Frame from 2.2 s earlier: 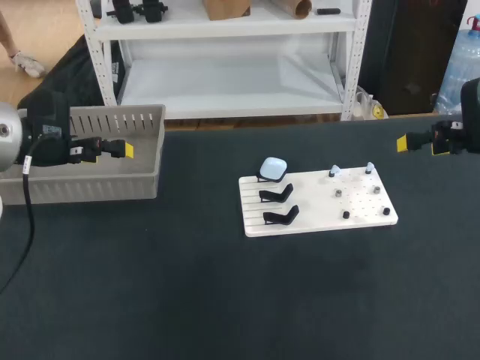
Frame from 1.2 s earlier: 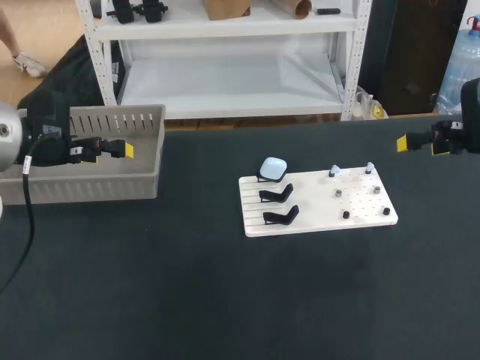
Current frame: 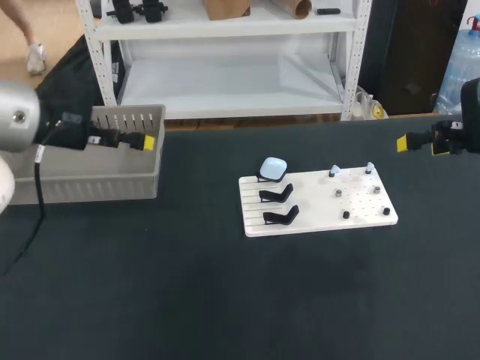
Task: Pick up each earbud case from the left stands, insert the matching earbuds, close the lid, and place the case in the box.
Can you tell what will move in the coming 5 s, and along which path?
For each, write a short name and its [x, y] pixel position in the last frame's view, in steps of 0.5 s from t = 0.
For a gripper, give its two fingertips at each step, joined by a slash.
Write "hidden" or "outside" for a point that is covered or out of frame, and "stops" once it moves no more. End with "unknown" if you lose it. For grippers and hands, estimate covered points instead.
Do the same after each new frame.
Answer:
robot's left gripper: [120, 139]/[151, 144] [161, 129]/[180, 149] [195, 142]/[201, 168] [226, 148]/[228, 176] [240, 159]/[242, 176] [252, 161]/[253, 175] [258, 162]/[260, 177] [264, 161]/[265, 176] [267, 164]/[268, 177] [268, 164]/[269, 176] [271, 166]/[272, 177]

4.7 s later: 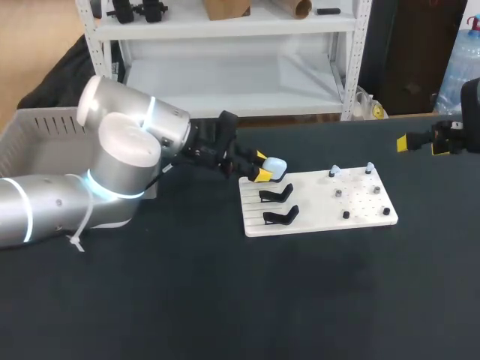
light blue earbud case: [273, 169] [273, 169] [267, 163] [261, 158] [256, 154] [254, 158] [253, 159] [263, 165] [271, 171] stops
robot's left gripper: [269, 165]/[270, 176] [271, 167]/[273, 176] [268, 161]/[269, 167] [264, 143]/[262, 151] [258, 156]/[256, 165] [256, 157]/[255, 167] [256, 158]/[255, 167] [264, 163]/[263, 173] [273, 168]/[273, 178] stops
robot's right gripper: [401, 147]/[433, 150] [401, 147]/[433, 150] [401, 147]/[433, 150] [401, 147]/[433, 150] [401, 147]/[433, 150] [401, 147]/[433, 150] [388, 155]/[419, 152] [370, 183]/[399, 168] [347, 193]/[378, 181] [314, 197]/[348, 185] [292, 194]/[325, 183]

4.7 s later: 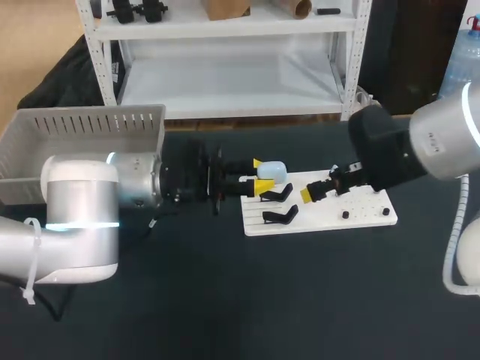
robot's right gripper: [307, 197]/[340, 186] [283, 193]/[315, 183] [278, 187]/[310, 178] [279, 184]/[312, 176] [280, 182]/[312, 174] [279, 178]/[312, 171] [285, 161]/[317, 149] [329, 166]/[361, 146] [350, 175]/[385, 154] [356, 175]/[387, 155] [365, 171]/[387, 156]

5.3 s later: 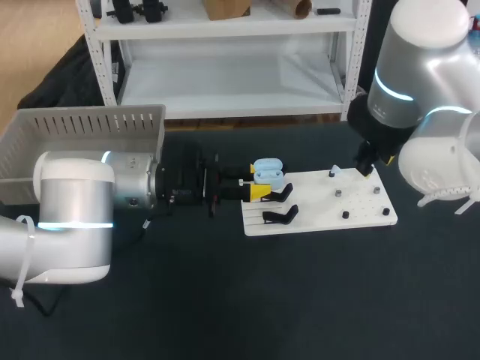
light blue earbud: [370, 167] [370, 167] [370, 167] [370, 167] [370, 167] hidden hidden hidden [310, 164] [301, 165] [285, 166]
robot's right gripper: [367, 175]/[385, 161] [367, 174]/[381, 163] [367, 174]/[381, 163] [369, 173]/[381, 164] [368, 173]/[379, 165] [370, 172]/[375, 168] [371, 164]/[377, 160] [349, 155]/[355, 150] [311, 170]/[319, 165] [304, 172]/[313, 167] [284, 173]/[293, 172]

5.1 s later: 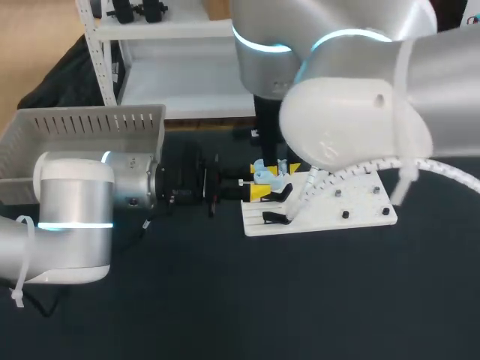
light blue earbud: [282, 166] [278, 165] [273, 166] [268, 167] [266, 169] [263, 171] [261, 174] stops
robot's right gripper: [280, 172]/[290, 171] [276, 167]/[286, 167] [269, 170]/[278, 171] [272, 171]/[281, 173] [267, 169]/[276, 171] [269, 172]/[278, 174] [272, 173]/[281, 175] [272, 176]/[280, 178] [274, 156]/[295, 161] [334, 137]/[358, 143] [333, 156]/[363, 157]

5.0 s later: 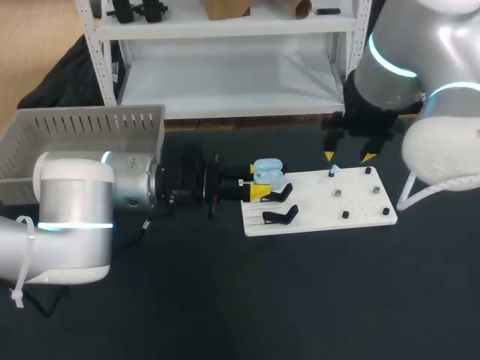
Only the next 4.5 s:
light blue earbud: [335, 169] [335, 169] [335, 169] [335, 169] [335, 169] [335, 165] [335, 153] [336, 142] [318, 133] [289, 147]
robot's right gripper: [333, 156]/[363, 157] [327, 164]/[353, 164] [330, 167]/[348, 169] [330, 169]/[345, 171] [330, 171]/[343, 173] [333, 170]/[339, 171] [337, 160]/[344, 161] [333, 143]/[340, 144] [313, 134]/[321, 134] [285, 150]/[293, 148]

